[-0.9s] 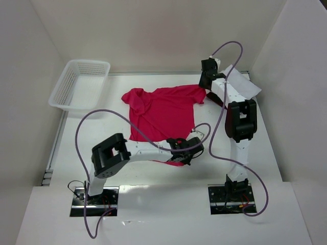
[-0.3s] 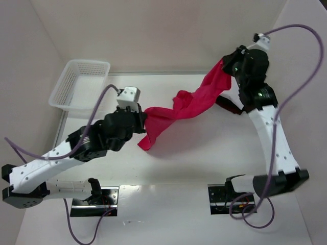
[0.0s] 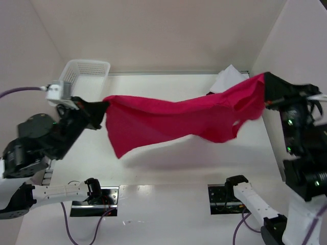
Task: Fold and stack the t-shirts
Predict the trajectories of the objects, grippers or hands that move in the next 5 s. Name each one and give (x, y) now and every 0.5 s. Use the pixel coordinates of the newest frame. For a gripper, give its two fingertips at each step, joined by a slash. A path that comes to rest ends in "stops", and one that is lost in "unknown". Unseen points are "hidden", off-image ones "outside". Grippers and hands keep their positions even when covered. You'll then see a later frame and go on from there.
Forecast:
red t-shirt: (181, 118) (166, 132) (181, 118) (169, 106) (169, 90) (179, 115) (166, 142) (161, 141) (156, 136) (155, 130) (152, 133)
left gripper: (109, 103)/(108, 106) (96, 90)/(95, 93) (154, 90)/(153, 93) (116, 68)/(117, 72) (92, 65)/(92, 68) (52, 88)/(51, 92) (85, 86)/(84, 90) (100, 87)/(99, 90) (114, 87)/(112, 90) (114, 87)/(112, 89) (113, 90)/(111, 93)
right gripper: (265, 74)/(265, 78) (230, 70)/(230, 74) (224, 73)/(225, 77) (220, 60)/(220, 64) (242, 53)/(241, 56) (312, 80)/(311, 84) (241, 76)/(242, 79) (219, 78)/(219, 81) (203, 81)/(203, 83) (198, 81)/(199, 84) (184, 100)/(185, 102)

